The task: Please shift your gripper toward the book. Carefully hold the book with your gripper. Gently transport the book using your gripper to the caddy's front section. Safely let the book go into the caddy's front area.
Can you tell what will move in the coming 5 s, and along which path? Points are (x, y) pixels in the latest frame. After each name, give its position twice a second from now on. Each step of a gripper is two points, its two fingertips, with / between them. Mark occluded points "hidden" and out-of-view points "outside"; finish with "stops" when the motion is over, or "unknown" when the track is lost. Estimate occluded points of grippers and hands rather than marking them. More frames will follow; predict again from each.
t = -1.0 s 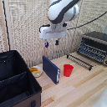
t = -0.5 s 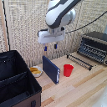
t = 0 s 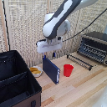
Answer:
dark blue book: (51, 70) (51, 70) (51, 69) (51, 68) (51, 62) (52, 50) (54, 42) (51, 40) (49, 38) (43, 43) (36, 50)
gripper: (54, 56)/(46, 58) (55, 61)/(46, 63) (53, 65)/(47, 66) (51, 65)/(49, 65) (50, 57)/(48, 58) (52, 46)/(49, 46) (55, 36)/(53, 36) (57, 32)/(54, 32) (53, 33)/(50, 33) (48, 37)/(45, 37) (42, 43)/(39, 42)

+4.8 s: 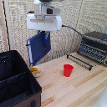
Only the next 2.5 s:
dark blue book: (39, 47) (32, 54) (27, 58) (23, 61) (18, 67) (14, 76)
gripper: (44, 40)/(42, 40) (38, 46)/(36, 45) (33, 49)/(31, 48) (30, 49)/(27, 48) (28, 55)/(26, 54) (25, 60)/(22, 59)

